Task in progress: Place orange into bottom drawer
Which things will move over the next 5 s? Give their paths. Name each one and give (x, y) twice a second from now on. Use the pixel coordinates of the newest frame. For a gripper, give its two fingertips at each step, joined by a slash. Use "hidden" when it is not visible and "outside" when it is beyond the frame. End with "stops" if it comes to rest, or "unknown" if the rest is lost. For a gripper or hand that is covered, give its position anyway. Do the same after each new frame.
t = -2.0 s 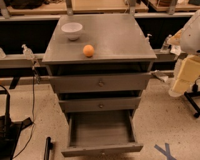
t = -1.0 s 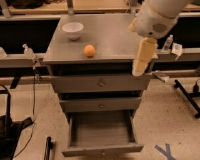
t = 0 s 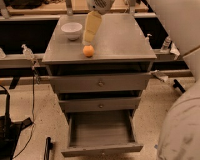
orange: (89, 51) (89, 51) (89, 51) (89, 51) (89, 51) (88, 51) (87, 51) (89, 50) (85, 46) (84, 48) (82, 52)
robot gripper: (86, 43)/(88, 5) (85, 47)/(88, 10) (87, 56)/(92, 24) (86, 62)/(95, 36) (80, 61)/(90, 37) (77, 61)/(86, 40) (79, 60)/(84, 47) (81, 55)/(86, 46) (77, 52)/(80, 42) (75, 54)/(78, 43) (74, 58)/(77, 48)

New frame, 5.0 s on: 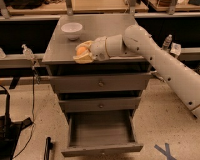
orange: (82, 52) (92, 67) (102, 88) (100, 93) (94, 106) (95, 112) (96, 117) (105, 118) (107, 120) stops
robot gripper: (74, 58)/(77, 48) (84, 72)/(88, 62) (94, 92)/(98, 83) (92, 98)/(95, 89) (87, 110)/(89, 102) (88, 116)/(90, 107) (89, 121)/(92, 113) (99, 122)/(100, 114) (102, 125)/(104, 117) (103, 126)/(105, 118) (102, 126)/(104, 119)

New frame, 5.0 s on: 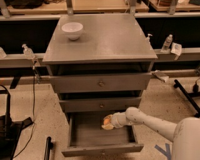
orange: (107, 122) (107, 126) (107, 128) (107, 129) (107, 130) (106, 131) (106, 131) (106, 135) (107, 138) (108, 139) (106, 140)
robot gripper: (102, 126)/(104, 119) (102, 130)/(104, 123) (102, 132)/(104, 125) (102, 133)/(104, 126) (102, 134)/(104, 127) (102, 135)/(103, 127) (102, 135)/(103, 127) (101, 140)/(104, 123) (102, 143)/(106, 121) (103, 143)/(107, 119) (107, 143)/(112, 118)

